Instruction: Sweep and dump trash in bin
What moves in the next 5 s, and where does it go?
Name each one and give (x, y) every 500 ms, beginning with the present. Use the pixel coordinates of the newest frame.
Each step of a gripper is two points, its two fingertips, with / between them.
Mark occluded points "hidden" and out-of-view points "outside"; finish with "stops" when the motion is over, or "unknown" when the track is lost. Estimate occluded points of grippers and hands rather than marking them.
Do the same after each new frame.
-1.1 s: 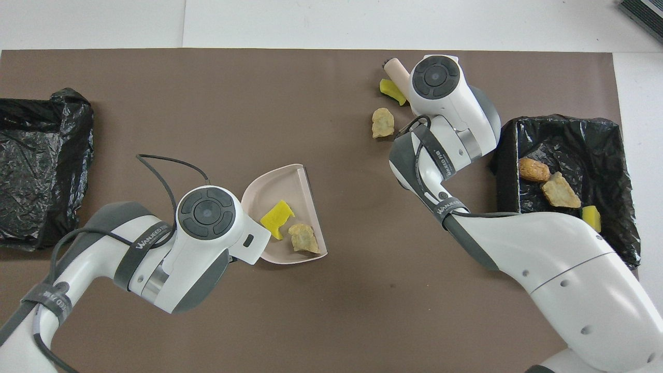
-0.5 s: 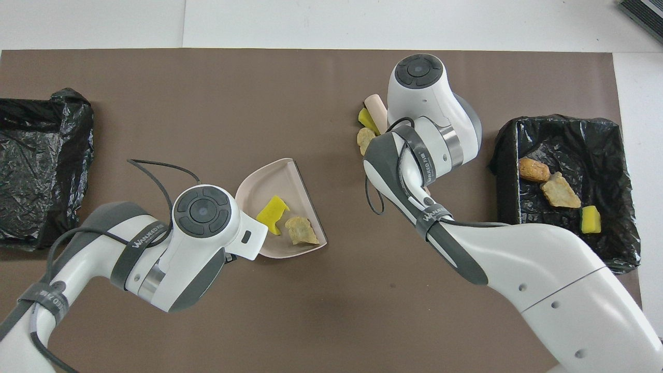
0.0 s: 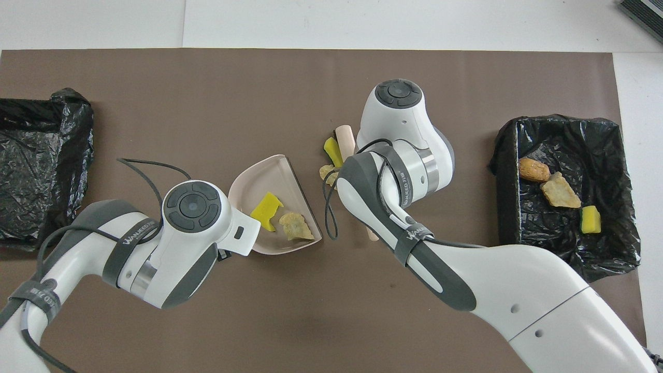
pink dustpan: (265, 212) (260, 210) (260, 210) (260, 210) (256, 215) (244, 214) (187, 198) (121, 178) (54, 159) hidden hidden
beige hand brush: (358, 183) (298, 232) (316, 229) (336, 219) (335, 229) (290, 245) (279, 267) (278, 291) (277, 314) (277, 322) (277, 324)
large yellow sponge piece: (266, 210) (246, 201) (246, 201) (247, 201) (246, 205) (234, 204) (175, 188) (105, 169) (35, 149) (13, 148) (6, 153)
small yellow sponge piece: (333, 151) (271, 190) (287, 194) (297, 196) (299, 206) (275, 206) (215, 190) (148, 171) (81, 151) (52, 155) (35, 167)
tan food chunk: (295, 226) (265, 232) (259, 235) (257, 236) (251, 239) (236, 237) (177, 223) (108, 206) (39, 190) (15, 194) (7, 205)
oblong tan nugget: (329, 175) (265, 210) (264, 216) (264, 217) (261, 221) (248, 222) (191, 207) (123, 190) (55, 172) (28, 173) (15, 180)
robot's left gripper: (219, 236)/(214, 224) (215, 235)/(209, 222) (212, 233)/(208, 221) (210, 231)/(206, 218) (205, 227)/(203, 214) (187, 221)/(188, 208) (185, 222)/(186, 209) (126, 203)/(127, 189) outside outside outside
robot's right gripper: (368, 195)/(359, 198) (307, 245)/(297, 247) (319, 246)/(309, 248) (338, 238)/(327, 239) (346, 243)/(335, 243) (295, 264)/(284, 262) (280, 257)/(269, 254) (314, 269)/(302, 268) (284, 333)/(272, 332) (287, 345)/(275, 345) (286, 345)/(275, 346)

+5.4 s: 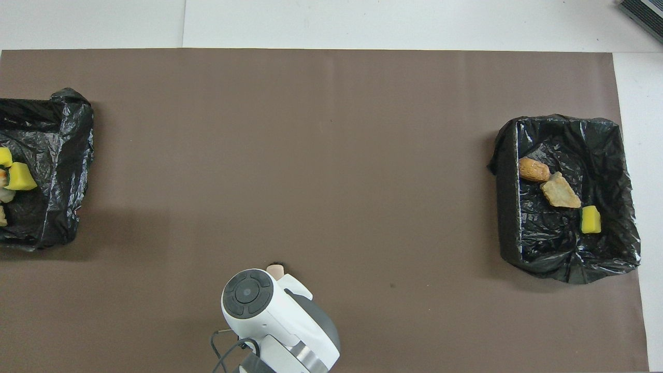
pink dustpan: hidden hidden hidden (54, 136) (122, 133) (221, 136) (289, 151) (309, 159) stops
robot's left gripper: outside outside outside outside (59, 161)/(50, 147) (196, 173)/(183, 166) (284, 190)/(271, 188) (312, 201)/(299, 200) (304, 179)/(263, 179) (208, 160)/(159, 156) (110, 176)/(54, 168)
robot's right gripper: (287, 344)/(273, 345) (312, 299)/(269, 301) (380, 222)/(336, 233) (453, 171)/(411, 192) (498, 143)/(454, 158) (563, 123)/(515, 130) (605, 150)/(550, 148) (593, 171)/(540, 165) (600, 171)/(545, 164) (615, 174)/(558, 170) (619, 181)/(561, 176)

